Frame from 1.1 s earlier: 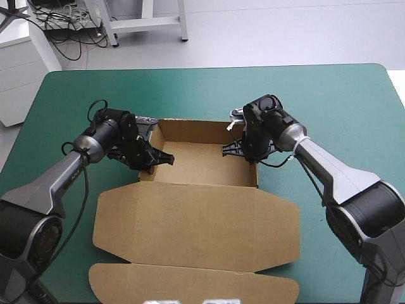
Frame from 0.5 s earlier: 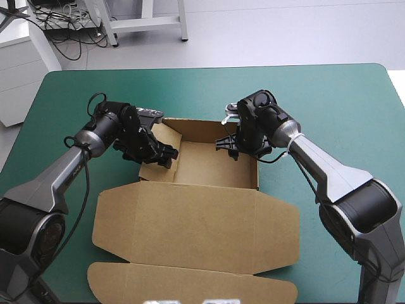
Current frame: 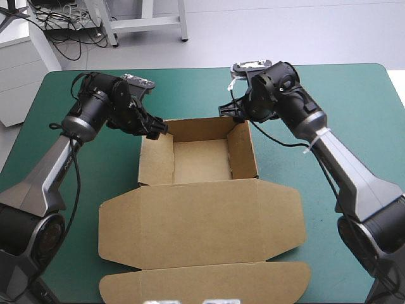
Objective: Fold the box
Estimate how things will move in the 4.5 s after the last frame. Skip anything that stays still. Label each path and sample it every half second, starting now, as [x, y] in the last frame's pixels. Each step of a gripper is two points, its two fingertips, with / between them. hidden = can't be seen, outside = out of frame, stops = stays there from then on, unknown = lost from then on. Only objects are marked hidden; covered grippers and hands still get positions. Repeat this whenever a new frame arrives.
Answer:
open brown cardboard box: [201, 216] [201, 216] [201, 216] [201, 216] [201, 216] [204, 214] [246, 188] [353, 178] [353, 180] [353, 182]
left gripper: [149, 138]/[156, 139] [93, 121]/[100, 122] [74, 172]/[81, 173] [64, 235]/[71, 236] [69, 261]/[76, 262] [66, 269]/[73, 270] stops
right gripper: [236, 122]/[242, 122] [241, 116]/[248, 116] [243, 132]/[249, 132] [244, 151]/[250, 150] [242, 156]/[254, 154] [249, 160]/[254, 158] [279, 137]/[284, 136] outside outside outside

